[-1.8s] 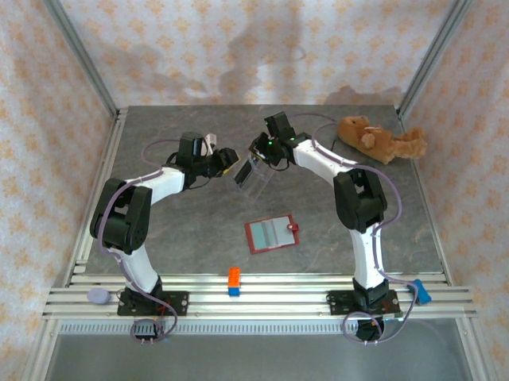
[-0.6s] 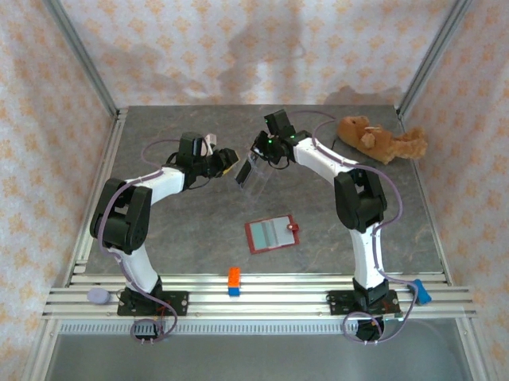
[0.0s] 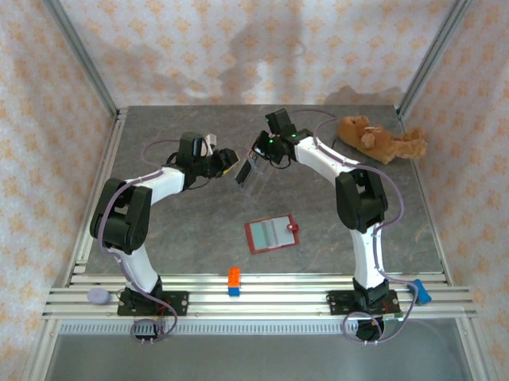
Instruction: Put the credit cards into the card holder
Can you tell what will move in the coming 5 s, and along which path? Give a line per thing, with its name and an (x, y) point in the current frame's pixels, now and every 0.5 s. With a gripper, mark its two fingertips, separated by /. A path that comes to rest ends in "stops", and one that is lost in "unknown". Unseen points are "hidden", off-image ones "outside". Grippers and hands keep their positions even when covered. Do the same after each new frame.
robot's right gripper: (256, 152)/(256, 152) (257, 152)/(257, 152) (256, 152)/(258, 154) (256, 153)/(258, 154) (252, 150)/(256, 152) (248, 146)/(261, 156) (245, 145)/(254, 152) (249, 147)/(251, 149) (254, 152)/(254, 152) (258, 153)/(258, 153) (267, 150)/(267, 150)

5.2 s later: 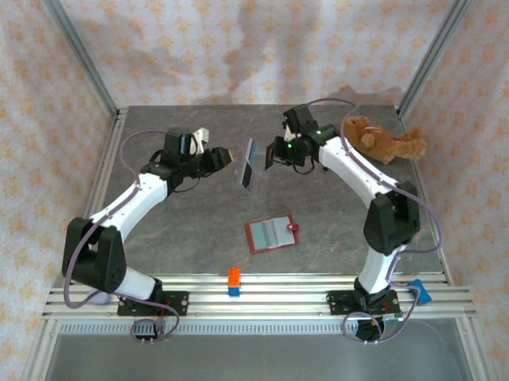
black credit card: (270, 156) (279, 209) (278, 231) (274, 227) (274, 232) (274, 233) (274, 230) (274, 229) (272, 232) (269, 234) (267, 234)
robot's left gripper: (224, 163)/(232, 158) (227, 204)/(238, 202) (237, 234)/(251, 233) (237, 237)/(256, 236) (238, 236)/(255, 235) (240, 236)/(249, 235) stops
robot's right gripper: (273, 158)/(274, 158) (285, 210)/(285, 210) (285, 231)/(285, 231) (282, 227)/(282, 227) (284, 234)/(284, 234) (283, 236)/(283, 236) (284, 232)/(284, 232) (282, 231)/(283, 232) (281, 235)/(281, 235) (280, 238)/(280, 238) (278, 234)/(278, 234)

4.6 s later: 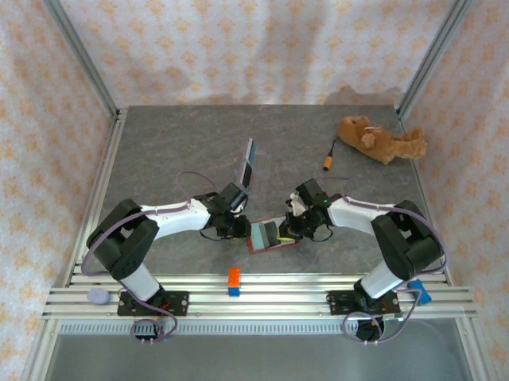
black credit card: (269, 234) (267, 234) (264, 234) (259, 236) (258, 235) (257, 233) (257, 231) (257, 231) (256, 231) (254, 230) (251, 231)
robot's left gripper: (243, 235)/(249, 234) (244, 235)/(249, 234) (244, 235)/(249, 234) (244, 235)/(249, 234) (243, 234)/(249, 234) (247, 230)/(253, 229) (249, 219)/(255, 219) (244, 225)/(251, 224) (244, 223)/(252, 222) (245, 226)/(252, 225) (242, 229)/(248, 228)
robot's right gripper: (279, 237)/(279, 237) (278, 234)/(278, 234) (273, 235)/(273, 235) (268, 239)/(268, 239) (266, 240)/(266, 240) (263, 242)/(264, 242) (259, 237)/(264, 238) (268, 229)/(275, 231) (261, 230)/(271, 233) (264, 229)/(270, 231) (261, 228)/(265, 229)

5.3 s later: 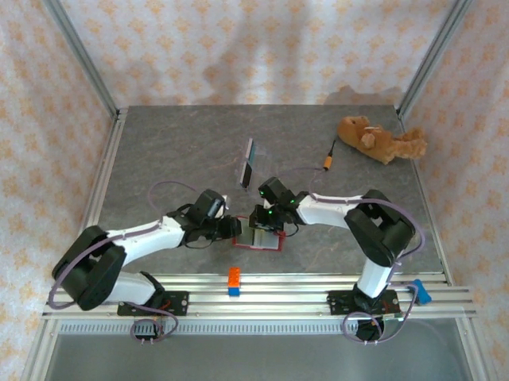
robot's left gripper: (234, 231)/(241, 229) (217, 226)/(225, 224) (220, 221)/(229, 219) (224, 189)/(237, 188) (227, 166)/(256, 173) (221, 163)/(247, 175) (220, 161)/(242, 172) (224, 163)/(237, 169) (230, 167)/(233, 168) (236, 167)/(236, 167) (241, 165)/(241, 165)
robot's right gripper: (251, 225)/(255, 226) (249, 225)/(258, 226) (267, 229)/(278, 229) (278, 187)/(298, 188) (328, 195)/(356, 206) (324, 208)/(351, 216) (321, 207)/(349, 215) (320, 207)/(347, 215) (319, 208)/(346, 215) (318, 209)/(345, 216) (316, 211)/(343, 217)

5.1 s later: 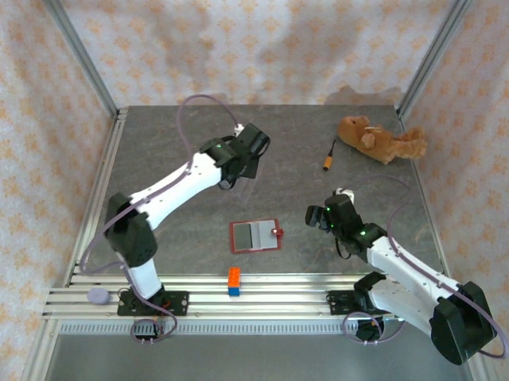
black credit card: (243, 237) (243, 237) (243, 237) hidden hidden hidden hidden hidden (259, 235) stops
black credit card: (249, 167) (235, 215) (251, 231) (251, 234) (254, 236) (259, 237) (262, 236) (262, 234) (265, 233) (269, 231) (272, 232)
red card holder: (255, 236) (255, 236) (255, 236) (255, 236) (259, 235) (264, 235) (267, 235) (268, 234) (272, 234) stops
robot's left gripper: (241, 163)/(241, 163) (231, 213)/(231, 213) (246, 230)/(247, 230) (246, 233)/(247, 233) (247, 236)/(247, 236) (253, 236)/(253, 236) (255, 235)/(255, 235) (255, 233)/(255, 233) (259, 234)/(260, 234) (263, 231)/(263, 231) (265, 232)/(265, 232)
robot's right gripper: (313, 212)/(340, 217) (283, 225)/(306, 226) (277, 236)/(295, 236) (275, 234)/(294, 235) (275, 233)/(293, 234) (275, 234)/(295, 235) (279, 233)/(297, 236) (281, 233)/(298, 236) (284, 234)/(297, 237) stops

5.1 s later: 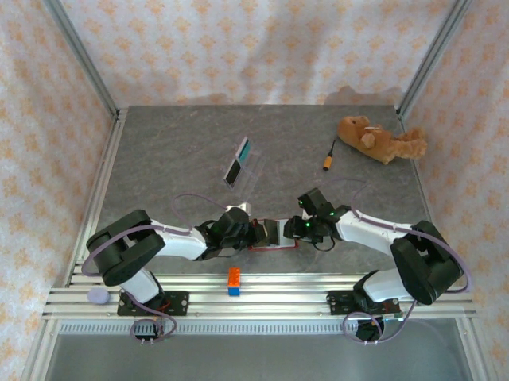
black credit card: (272, 233) (276, 233) (277, 233) (278, 233) stops
robot's left gripper: (266, 232)/(266, 232) (269, 233)/(269, 233) (270, 234)/(274, 233) (260, 231)/(262, 231) (257, 235)/(258, 234) (256, 234)/(256, 234) (256, 234)/(256, 233) (256, 234)/(256, 234) (253, 233)/(254, 233) (241, 230)/(250, 228) (239, 237)/(250, 235)
robot's right gripper: (287, 233)/(298, 236) (287, 233)/(297, 236) (285, 232)/(299, 236) (279, 227)/(305, 228) (274, 232)/(301, 229) (283, 230)/(311, 228) (277, 232)/(304, 230) (282, 232)/(310, 230) (283, 233)/(300, 231) (291, 228)/(303, 227) (288, 230)/(290, 229)

